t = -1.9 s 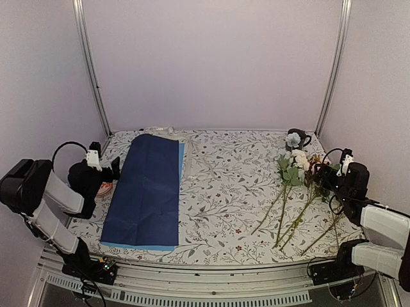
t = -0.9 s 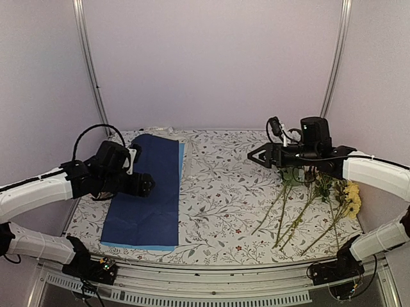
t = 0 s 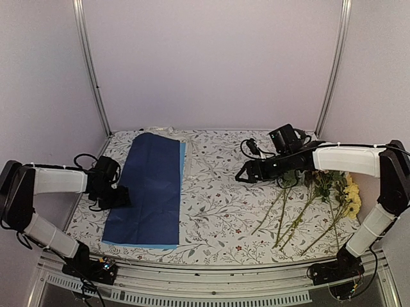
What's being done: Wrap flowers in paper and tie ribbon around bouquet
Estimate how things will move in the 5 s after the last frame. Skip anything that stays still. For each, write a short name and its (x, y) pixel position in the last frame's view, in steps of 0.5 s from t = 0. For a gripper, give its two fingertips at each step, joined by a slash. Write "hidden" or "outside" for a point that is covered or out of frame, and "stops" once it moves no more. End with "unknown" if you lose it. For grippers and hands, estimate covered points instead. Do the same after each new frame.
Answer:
blue wrapping paper: (149, 193) (147, 175) (190, 149) (223, 159) (226, 201) (227, 211) (227, 212) (226, 207) (224, 202) stops
robot's left gripper: (115, 206)/(131, 203) (124, 198)/(124, 198) (156, 118)/(156, 118) (215, 165)/(215, 165) (198, 207)/(198, 207) (198, 210)/(198, 210) (197, 213)/(198, 213) (196, 209)/(196, 209) stops
robot's right gripper: (236, 179)/(250, 178) (236, 180)/(249, 179) (237, 162)/(249, 163) (292, 132)/(310, 139) (278, 173)/(293, 178) (263, 177)/(271, 185) (254, 184)/(265, 193) (246, 188)/(259, 194) (252, 219)/(264, 227) (253, 224)/(263, 231) (250, 220)/(262, 227)

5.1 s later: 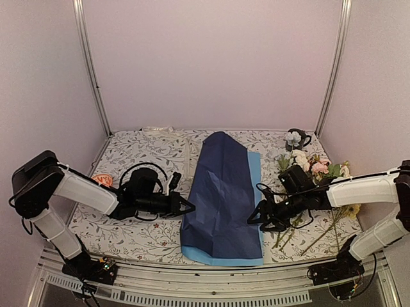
blue wrapping paper: (224, 203) (224, 203) (224, 205) (226, 193) (247, 177) (254, 177) (236, 187) (226, 184) (219, 172) (212, 158) (203, 165)
cream ribbon: (176, 142) (176, 142) (176, 142) (176, 142) (176, 142) (176, 142) (168, 141) stops
robot's left gripper: (194, 208)/(194, 208) (194, 209)/(195, 209) (195, 210)/(195, 210) (189, 186)/(199, 186) (188, 172)/(193, 173) (211, 180)/(213, 180) (146, 163)/(149, 163) (182, 129)/(191, 157) (208, 143)/(217, 169) (200, 146)/(200, 146) (134, 151)/(134, 151)
robot's right gripper: (248, 222)/(260, 229) (245, 219)/(258, 225) (238, 213)/(243, 219) (246, 197)/(246, 197) (276, 145)/(276, 145) (277, 144)/(277, 144) (247, 146)/(247, 146) (231, 141)/(232, 141) (228, 136)/(228, 137) (220, 122)/(229, 125) (219, 127)/(231, 127)

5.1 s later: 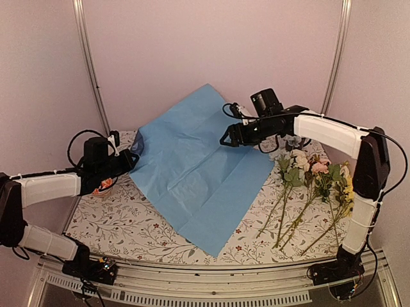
blue wrapping paper: (201, 169) (201, 180) (203, 189) (205, 198) (209, 206) (210, 205) (210, 201) stops
white flower stem: (287, 184) (287, 184) (290, 187) (293, 190) (293, 191) (293, 190) (293, 189) (293, 189) (294, 189) (307, 166) (323, 85)
pale blue flower stem: (284, 178) (284, 178) (287, 183) (289, 188) (290, 189) (290, 189) (290, 189) (290, 189) (290, 189) (286, 188) (279, 185)
dark pink flower stem: (305, 196) (305, 196) (307, 197) (308, 199) (309, 199) (309, 199) (309, 199) (309, 199) (309, 199) (310, 199) (313, 200)
robot's left gripper: (137, 157)/(138, 157) (139, 160)/(139, 160) (143, 169)/(144, 169) (127, 161)/(145, 161) (152, 189)/(164, 192) (158, 183)/(170, 186) (157, 165)/(176, 170) (175, 154)/(195, 168) (171, 154)/(191, 167) (152, 140)/(174, 149) (150, 140)/(172, 150)
robot's right gripper: (221, 142)/(234, 142) (235, 178)/(248, 173) (247, 202)/(262, 197) (253, 210)/(269, 206) (241, 188)/(256, 185) (247, 179)/(261, 178) (261, 159)/(272, 159) (281, 205)/(288, 206) (283, 212)/(290, 213) (287, 208)/(288, 209) (323, 122)/(324, 122)

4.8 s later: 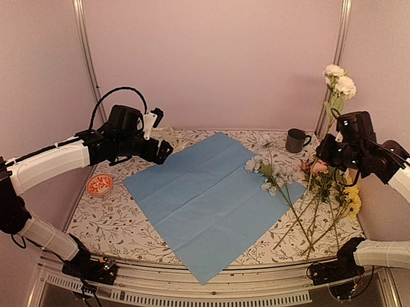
white flower stem: (331, 116) (278, 96) (217, 160) (215, 168) stops
pale blue flower stem: (279, 185) (279, 185) (279, 185) (279, 185) (279, 185) (280, 185) (271, 166) (241, 119) (227, 150) (230, 160) (230, 161)
robot's left gripper: (150, 140)/(172, 150) (148, 139)/(171, 149) (146, 137)/(168, 146) (144, 137)/(166, 146) (144, 139)/(166, 148) (148, 142)/(170, 152) (150, 144)/(171, 155) (150, 145)/(172, 156) stops
robot's right gripper: (317, 150)/(318, 151) (233, 126)/(234, 127) (211, 177)/(212, 177) (218, 170)/(241, 174) (286, 202)/(301, 201) (288, 210)/(296, 209) (292, 199)/(293, 199) (234, 147)/(235, 148) (226, 171)/(226, 171) (252, 170)/(263, 172) (317, 186)/(323, 188)

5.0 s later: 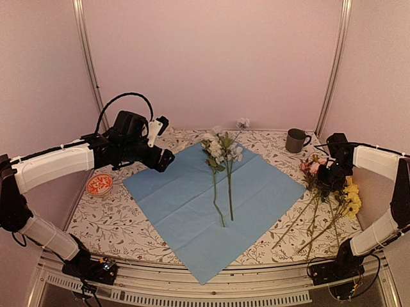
dark pink flower stem: (313, 200) (313, 200) (308, 199) (273, 182) (237, 165) (206, 155) (203, 176) (204, 181) stops
yellow flower stem: (338, 213) (338, 213) (338, 213) (338, 213) (338, 213) (338, 213) (338, 213) (338, 213) (338, 213) (335, 211) (331, 206)
robot's right gripper: (317, 186)/(323, 188) (314, 196)/(319, 198) (316, 200)/(316, 200) (326, 151)/(326, 151) (289, 104)/(289, 104) (207, 148)/(207, 148) (203, 162)/(213, 166) (291, 176)/(306, 176) (317, 196)/(330, 197) (320, 199)/(328, 199) (325, 193)/(326, 193)

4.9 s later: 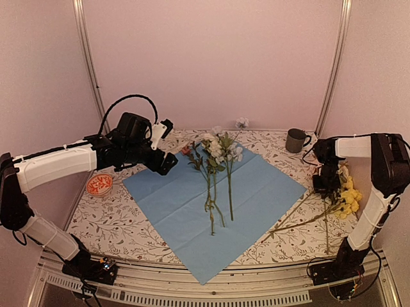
light pink flower stem: (325, 194) (328, 147) (313, 94) (220, 149) (202, 179) (200, 183) stops
yellow flower stem: (329, 209) (335, 200) (331, 210) (331, 210) (331, 210) (331, 210) (331, 210) (332, 207) (317, 181) (268, 118) (209, 146)
robot's left gripper: (157, 149)/(177, 162) (157, 149)/(177, 162) (157, 149)/(177, 162) (157, 149)/(177, 163) (157, 151)/(178, 164) (158, 151)/(178, 165) (158, 151)/(178, 165) (158, 151)/(178, 165) (158, 151)/(178, 165) (160, 153)/(180, 168) (174, 157)/(191, 167)
robot's right gripper: (324, 196)/(325, 196) (341, 136)/(343, 136) (302, 106)/(303, 106) (207, 160)/(208, 160) (209, 171)/(216, 174) (296, 161)/(309, 167) (327, 192)/(342, 212) (331, 204)/(334, 209) (361, 173)/(362, 174) (291, 107)/(292, 108) (203, 144)/(204, 144)

